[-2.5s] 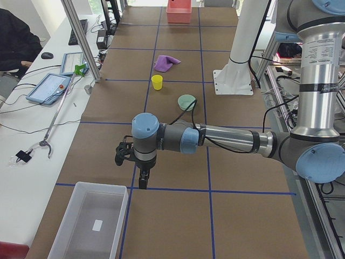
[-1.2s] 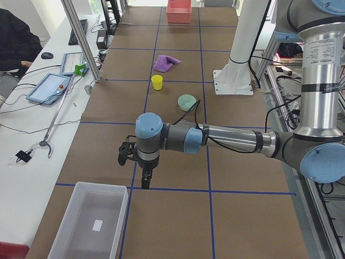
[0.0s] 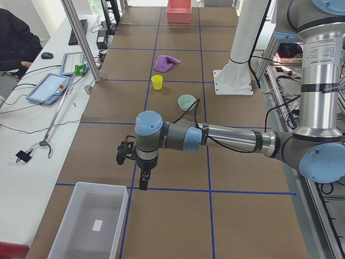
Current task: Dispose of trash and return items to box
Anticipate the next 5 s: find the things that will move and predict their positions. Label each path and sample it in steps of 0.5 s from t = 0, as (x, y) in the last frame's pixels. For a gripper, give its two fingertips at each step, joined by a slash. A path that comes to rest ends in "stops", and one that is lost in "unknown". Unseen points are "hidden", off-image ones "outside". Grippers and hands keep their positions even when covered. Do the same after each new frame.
left gripper: (143, 189)/(143, 184) (141, 186)/(142, 181) (142, 181)/(142, 175) (158, 154)/(158, 150) (173, 128)/(174, 124) (188, 104)/(188, 101) (188, 108)/(188, 104) (187, 110)/(187, 107) (189, 110)/(189, 108) (191, 108)/(191, 106) (188, 103)/(188, 101)

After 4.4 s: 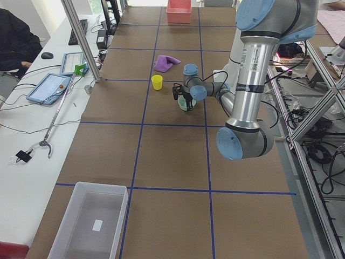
pale green bowl: (187, 102) (189, 95) (162, 105) (131, 117) (106, 140) (94, 164) hidden hidden hidden (101, 211) (101, 211)
left gripper: (190, 110)/(190, 108) (193, 102)/(193, 100) (165, 113)/(165, 111) (134, 126)/(134, 124) (111, 152)/(111, 149) (102, 185)/(103, 182) (104, 202)/(105, 199) (107, 218)/(107, 216) (104, 215)/(105, 211) (101, 209)/(102, 205) (110, 174)/(110, 169)

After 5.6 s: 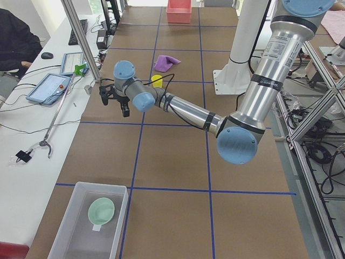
yellow cup: (157, 82) (157, 82) (157, 82) (157, 82) (156, 82) (152, 79) (148, 77) (144, 76) (136, 82) (128, 88) (118, 106)
purple cloth: (165, 63) hidden hidden hidden (165, 63) (165, 63) (165, 63) (165, 63) (165, 63) (165, 63) (164, 56)
left gripper: (126, 117)/(127, 113) (140, 103)/(141, 99) (155, 89)/(155, 86) (158, 88)/(158, 85) (158, 89)/(158, 86) (155, 86)/(155, 83) (152, 82)/(152, 80) (147, 80)/(147, 78) (138, 86)/(138, 84) (129, 93)/(129, 90) (117, 113)/(117, 110)
right gripper: outside outside outside outside outside outside outside (168, 24)/(168, 22) (168, 38)/(168, 37) (168, 53)/(168, 51) (166, 54)/(166, 52)

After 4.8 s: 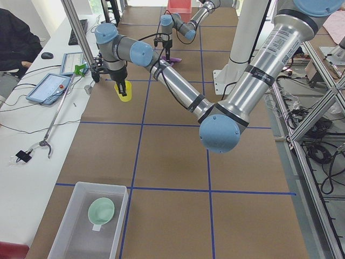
yellow cup: (123, 91) (110, 125) (97, 159) (85, 192) (80, 220) (81, 241) (91, 246) (96, 248) stops
purple cloth: (165, 63) (162, 47) (158, 31) (156, 17) (158, 8) (159, 2) (162, 1) (165, 1) (169, 1) (173, 1) (176, 4)
left gripper: (124, 96)/(124, 94) (107, 135)/(108, 132) (91, 173)/(92, 170) (81, 208)/(81, 204) (88, 233)/(87, 229) (95, 249)/(92, 246) (100, 250)/(97, 246) (99, 243)/(96, 239) (89, 226)/(89, 222) (84, 209)/(85, 203) (91, 186)/(91, 182)
right gripper: (168, 61)/(168, 59) (163, 45)/(163, 43) (159, 28)/(159, 27) (156, 16)/(156, 15) outside outside outside outside outside outside outside

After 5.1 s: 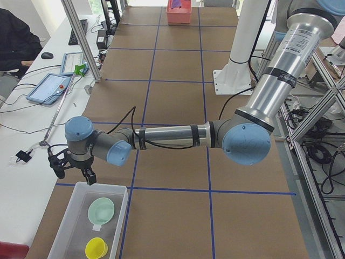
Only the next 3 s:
left gripper: (92, 184)/(92, 179) (108, 180)/(109, 176) (123, 178)/(124, 173) (135, 176)/(135, 172) (146, 175)/(146, 170) (150, 178)/(150, 174) (148, 184)/(148, 179)

